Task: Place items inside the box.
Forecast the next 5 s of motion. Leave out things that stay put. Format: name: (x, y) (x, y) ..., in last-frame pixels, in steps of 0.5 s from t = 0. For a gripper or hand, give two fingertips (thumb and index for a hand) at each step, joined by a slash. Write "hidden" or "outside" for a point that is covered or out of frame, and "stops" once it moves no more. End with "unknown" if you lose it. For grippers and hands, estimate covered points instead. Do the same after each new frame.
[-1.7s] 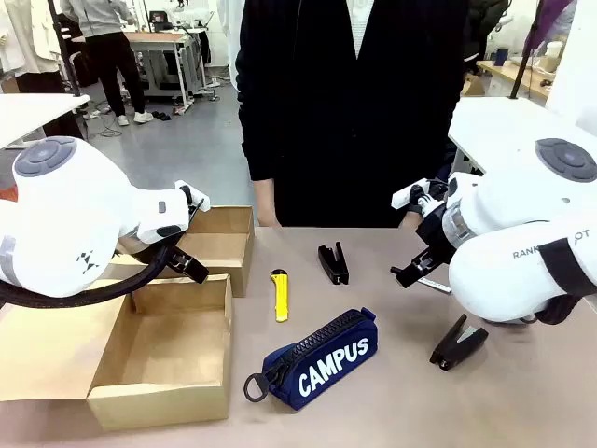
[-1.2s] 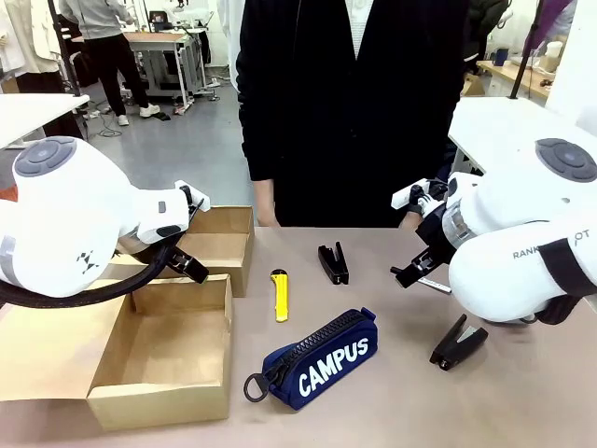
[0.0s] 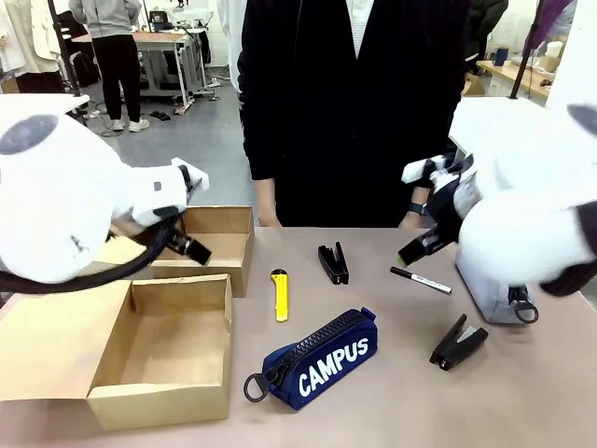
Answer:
black and silver stapler: (459, 343) (459, 343) (459, 343) (459, 343) (459, 343) (459, 343) (459, 343) (396, 294) (333, 244) (270, 194) (205, 238)
hand on the left: (279, 229)/(271, 243) (279, 229)/(271, 243) (278, 229)/(271, 243) (278, 229)/(270, 243) (276, 228)/(269, 242) (274, 226)/(266, 241) (271, 225)/(263, 238) (276, 212)/(264, 228) (282, 200)/(265, 219) (288, 188)/(266, 209) (216, 241)/(193, 250)
hand on the right: (398, 232)/(404, 247) (398, 232)/(404, 247) (398, 232)/(403, 247) (398, 231)/(403, 247) (408, 226)/(412, 239) (425, 256)/(433, 269) (433, 351)/(456, 376) (402, 295)/(416, 319) (371, 240)/(375, 262) (340, 184)/(335, 204) (383, 220)/(387, 234)
robot's left gripper: (206, 263)/(173, 243) (136, 200)/(106, 207) outside outside outside outside stops
robot's right gripper: (436, 246)/(401, 262) (529, 214)/(494, 190) outside outside outside outside outside outside outside (535, 257)/(522, 244) (570, 264)/(557, 249)

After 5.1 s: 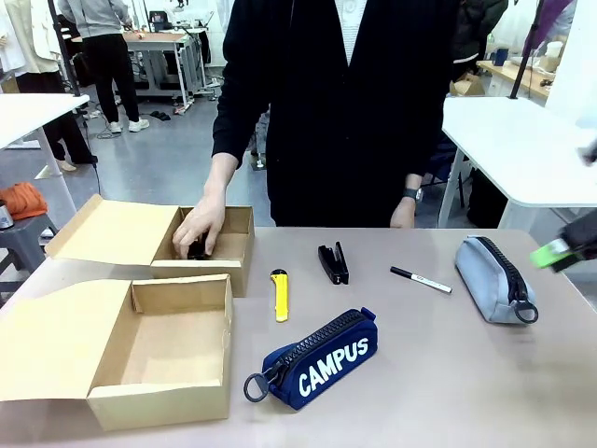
navy CAMPUS pencil case: (319, 359) (319, 359) (319, 359) (319, 359) (319, 359) (321, 361) (328, 365) (342, 370) (361, 363) (376, 358) (368, 360)
hand on the left: (208, 253)/(184, 258) (248, 198)/(237, 205) (240, 210)/(231, 221) (235, 218)/(227, 231) (236, 218)/(228, 231) (256, 222)/(248, 235) (274, 226)/(265, 239) (274, 224)/(266, 238) (278, 224)/(270, 237) (289, 220)/(282, 232) (312, 209)/(307, 220)
hand on the right: (391, 228)/(396, 242) outside outside outside outside outside outside outside outside outside (379, 207)/(382, 221)
robot's right gripper: (548, 270)/(530, 264) (379, 268)/(364, 303) (318, 310)/(316, 352) (302, 333)/(313, 379) (302, 335)/(315, 376) (312, 357)/(314, 363) (326, 362)/(326, 365) (336, 372)/(336, 374) (339, 349)/(336, 351) (366, 348)/(363, 350) (358, 349)/(355, 350)

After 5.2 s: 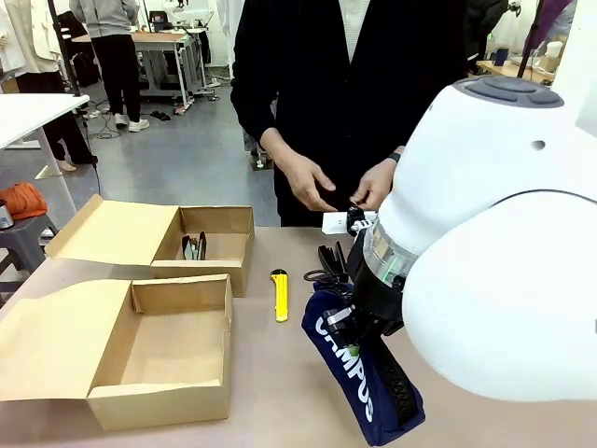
navy CAMPUS pencil case: (362, 363) (337, 357) (280, 339) (197, 311) (185, 297) (166, 311) (155, 336) (156, 342) stops
black and white marker: (359, 203) (314, 191) (221, 191) hidden hidden hidden hidden hidden hidden hidden hidden
hand on the left: (334, 189)/(335, 211) (304, 185)/(308, 196) (217, 192)/(210, 213) (200, 238)/(183, 249) (206, 234)/(191, 246) (226, 213)/(211, 226) (276, 198)/(266, 204) (251, 203)/(243, 216) outside outside outside
hand on the right: (353, 199)/(359, 207) (340, 189)/(344, 201) outside outside outside outside outside outside outside outside outside
robot's right gripper: (354, 350)/(350, 351) (334, 345)/(330, 345) (280, 318)/(275, 317) (202, 299)/(198, 298) (193, 274)/(190, 273) (164, 299)/(161, 298) (153, 326)/(150, 325) (162, 339)/(151, 337) (173, 339)/(144, 332) (182, 336)/(134, 323) (182, 326)/(129, 310)

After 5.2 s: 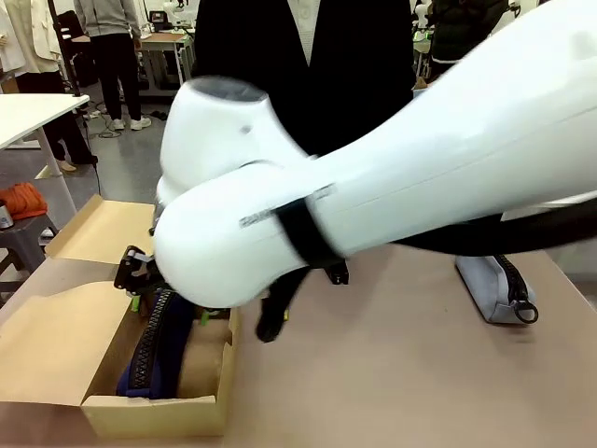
yellow utility knife: (281, 295) (281, 295) (281, 295) (281, 295) (261, 286) (226, 270) (192, 253) (185, 250) stops
hand on the left: outside outside (309, 247)/(303, 264) (300, 261)/(293, 285) (275, 261)/(265, 286) (241, 245)/(230, 266) (207, 228)/(195, 246) (240, 202)/(234, 218) (275, 192)/(276, 208) (245, 216)/(237, 230) (242, 218)/(235, 232)
hand on the right: outside outside outside (399, 229)/(405, 244) (399, 229)/(404, 244) (398, 231)/(403, 246) (397, 232)/(402, 247) (388, 231)/(394, 246) (378, 224)/(383, 239) (372, 214)/(377, 230) outside
robot's right gripper: (198, 322)/(138, 307) (220, 326)/(157, 310) (275, 282)/(217, 248) (424, 227)/(397, 159) (558, 192)/(572, 116) (590, 282)/(592, 221) (582, 260)/(587, 196) (583, 261)/(588, 196) (533, 277)/(517, 222) (392, 282)/(348, 258) (372, 291)/(324, 278)

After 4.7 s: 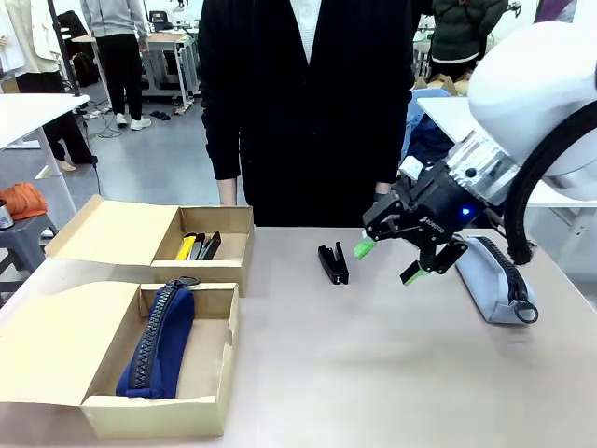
light grey pencil case: (495, 280) (495, 280) (495, 280) (495, 281) (470, 264) hidden (313, 194) (239, 220) (226, 231) (233, 238) (234, 241)
hand on the left: (236, 217)/(229, 231) (246, 218)/(239, 232) (248, 217)/(241, 231) (263, 221)/(255, 235) (271, 224)/(263, 237) outside (288, 160)/(285, 181) (238, 195)/(220, 196) (235, 213)/(213, 215) (248, 223)/(224, 233) (250, 217)/(229, 239)
hand on the right: (371, 213)/(376, 229) outside outside outside (459, 253)/(494, 258) (388, 203)/(412, 213) (356, 173)/(366, 190) (382, 214)/(389, 228) outside outside outside
robot's right gripper: (400, 283)/(356, 258) (362, 277)/(316, 273) (366, 261)/(326, 263) (348, 262)/(309, 267) (318, 287)/(272, 302) (311, 294)/(265, 312) (372, 349)/(321, 370) (494, 325)/(452, 307) (491, 335)/(448, 321) (425, 275)/(380, 269) (381, 265)/(340, 262)

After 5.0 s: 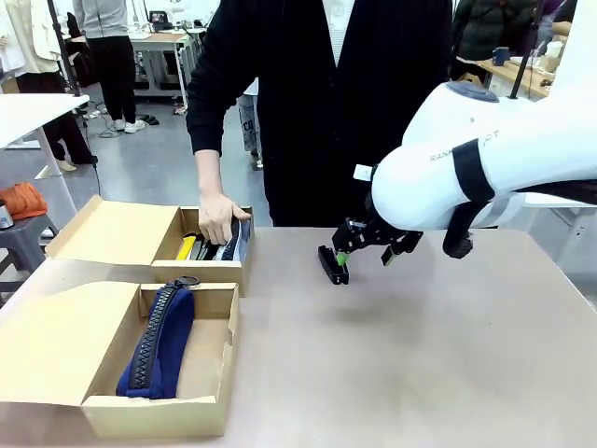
black stapler: (334, 264) (334, 264) (333, 265) (331, 265) (329, 265) (331, 263) (339, 255) (353, 256) (325, 274) (241, 278) (312, 265)
cardboard box with lid: (160, 243) (160, 243) (160, 243) (160, 243) (160, 243) (160, 243) (160, 243) (160, 243) (160, 243) (160, 244) (180, 240)
hand on the left: (250, 217)/(229, 239) (247, 185)/(243, 195) (245, 216)/(238, 230) (240, 218)/(233, 232) (239, 219)/(232, 233) (245, 219)/(237, 233) (263, 221)/(255, 234) (265, 215)/(253, 225) (213, 195)/(200, 205) (155, 179)/(152, 201) (195, 177)/(185, 189)
hand on the right: outside outside outside outside outside outside outside outside (222, 191)/(215, 212) (125, 229)/(115, 262) (169, 220)/(161, 250)
robot's right gripper: (381, 265)/(340, 262) (374, 259)/(336, 260) (343, 267)/(308, 269) (338, 272)/(308, 274) (328, 271)/(322, 271) (335, 267)/(319, 268) (345, 254)/(328, 251) (359, 273)/(341, 263) (352, 274)/(335, 262) (252, 278)/(232, 268) (308, 296)/(288, 282)

